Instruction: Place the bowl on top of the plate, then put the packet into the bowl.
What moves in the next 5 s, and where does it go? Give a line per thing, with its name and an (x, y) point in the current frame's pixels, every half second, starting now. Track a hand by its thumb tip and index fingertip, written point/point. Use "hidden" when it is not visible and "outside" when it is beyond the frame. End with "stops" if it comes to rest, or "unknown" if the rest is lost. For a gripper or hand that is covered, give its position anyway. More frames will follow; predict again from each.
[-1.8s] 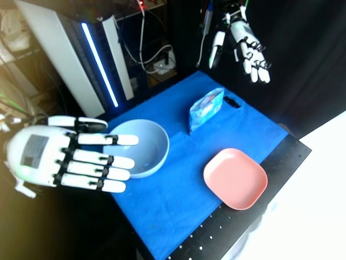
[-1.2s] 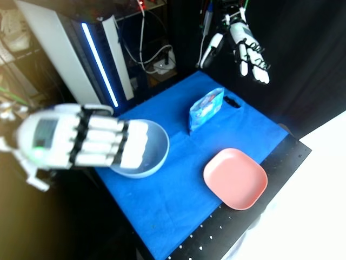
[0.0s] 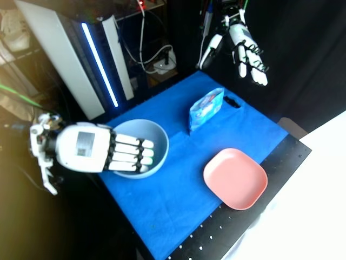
light blue bowl: (136, 149) (142, 151) (144, 154) (130, 163) (130, 164) (134, 161) (135, 161) (145, 160) (151, 160) (152, 160) (154, 159)
left robot hand: (112, 131)/(152, 145) (117, 130)/(144, 147) (134, 119)/(144, 139) (136, 125)/(144, 142) (138, 124)/(145, 141) (138, 124)/(143, 140) (139, 124)/(144, 140) (144, 121)/(149, 138) (148, 119)/(153, 136) (147, 121)/(160, 140) (141, 126)/(167, 147)

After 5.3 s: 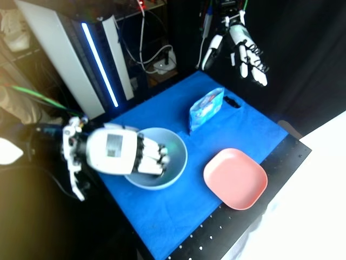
light blue bowl: (155, 159) (155, 164) (147, 171) (158, 170) (165, 173) (183, 175) (207, 180) (222, 173) (229, 173) (230, 167) (232, 168)
left robot hand: (138, 131)/(166, 151) (144, 134)/(161, 153) (151, 133)/(156, 153) (157, 129)/(163, 146) (163, 128)/(170, 146) (183, 125)/(189, 145) (212, 123)/(217, 146) (235, 121)/(240, 141) (244, 122)/(249, 141) (246, 118)/(252, 137) (245, 120)/(257, 137)

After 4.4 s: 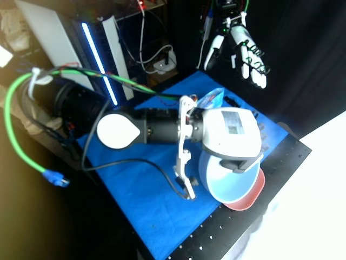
light blue bowl: (230, 167) (232, 168) (234, 169) (234, 171) stops
blue wipes packet: (206, 109) (206, 109) (206, 109) (206, 109) (206, 109) (206, 109) (206, 109) (206, 109) (207, 108) (214, 100) (235, 80)
left robot hand: (247, 118)/(251, 137) (245, 120)/(256, 137) (243, 121)/(261, 136) (241, 120)/(274, 135) (226, 118)/(273, 142) (197, 102)/(252, 118) (149, 108)/(198, 122) (124, 106)/(161, 119) (125, 106)/(160, 120) (125, 110)/(160, 125) (127, 112)/(160, 127)
right robot hand: (205, 69)/(245, 78) (205, 70)/(243, 80) (204, 70)/(240, 82) (204, 70)/(240, 82) (205, 70)/(242, 82) (202, 69)/(243, 82) (201, 73)/(244, 84) (197, 86)/(235, 105) (202, 98)/(219, 120) (215, 88)/(220, 105) (235, 65)/(244, 83)

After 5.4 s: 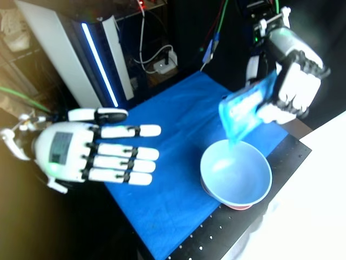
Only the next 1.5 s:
blue wipes packet: (249, 108) (248, 143) (247, 168) (247, 173)
left robot hand: (127, 114)/(161, 130) (132, 125)/(164, 139) (132, 127)/(165, 141) (133, 121)/(166, 139)
right robot hand: (247, 89)/(259, 114) (244, 125)/(253, 152) (233, 140)/(283, 178) (226, 116)/(295, 143)

